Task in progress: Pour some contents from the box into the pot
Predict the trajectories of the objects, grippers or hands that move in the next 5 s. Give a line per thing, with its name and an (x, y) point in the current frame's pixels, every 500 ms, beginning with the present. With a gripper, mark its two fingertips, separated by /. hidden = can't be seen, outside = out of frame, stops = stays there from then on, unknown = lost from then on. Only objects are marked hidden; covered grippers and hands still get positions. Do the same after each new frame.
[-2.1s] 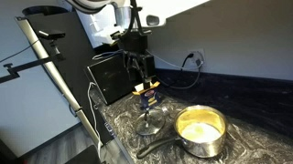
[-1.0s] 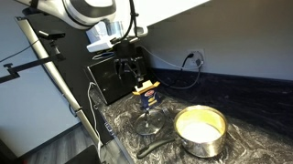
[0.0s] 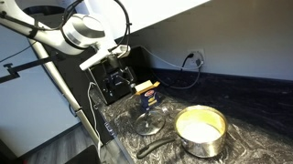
gripper: (134, 94)/(118, 100) (137, 97)/(122, 109) (138, 95)/(125, 110) (140, 89)/(131, 103) (141, 87)/(135, 100) (133, 92)/(132, 103) (124, 98)/(128, 105) (133, 98)/(138, 104) (141, 101)/(146, 106) (140, 102)/(146, 106) (141, 99)/(147, 104)

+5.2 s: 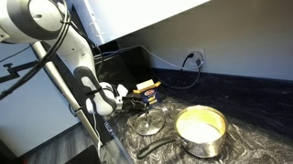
blue pasta box: (150, 96) (150, 96) (148, 96) (147, 96) (138, 98) (130, 96) (136, 95) (146, 98) (153, 104) (157, 110) (159, 109)
gripper: (143, 100)/(148, 104) (145, 101)/(150, 106) (148, 102)/(150, 105) (146, 103)/(148, 105) (140, 104)/(140, 109) (133, 102)/(132, 108) (138, 99)/(135, 106) (149, 103)/(145, 110) (150, 105)/(146, 113) (151, 112)/(146, 119) (150, 113)/(145, 119)

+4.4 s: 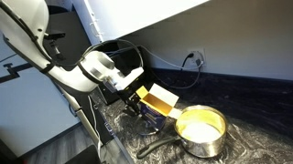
blue pasta box: (156, 110) (159, 110) (162, 109) (164, 108) (167, 108) (169, 107) (170, 107) (170, 106) (172, 105) (172, 102) (169, 92)
gripper: (150, 111)/(146, 118) (151, 113)/(146, 120) (149, 109)/(144, 115) (152, 104)/(147, 111) (155, 101)/(149, 108) (156, 99)/(150, 107) (154, 96)/(149, 104) (155, 95)/(149, 103) (157, 93)/(151, 101) (158, 91)/(152, 99) (155, 82)/(150, 90)

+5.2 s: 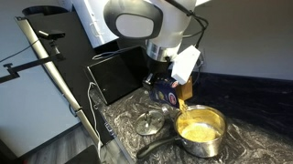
blue pasta box: (169, 92) (172, 97) (172, 102) (173, 97) (173, 89) (168, 81) (157, 74) (155, 77) (156, 85) (158, 86) (154, 85)
gripper: (155, 82)/(150, 89) (159, 89)/(154, 96) (158, 96)/(154, 103) (158, 96)/(154, 103) (163, 94)/(158, 101) (160, 86)/(156, 93) (154, 82)/(151, 88) (152, 84)/(151, 89) (152, 92)/(152, 97) (155, 94)/(155, 98) (151, 91)/(153, 94)

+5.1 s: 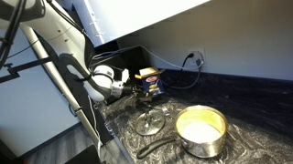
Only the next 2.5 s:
blue pasta box: (152, 84) (151, 91) (151, 93) stops
gripper: (150, 91)/(151, 94) (148, 98)/(150, 101) (149, 101)/(150, 104) (145, 99)/(148, 104) (139, 97)/(141, 103) (133, 94)/(132, 101)

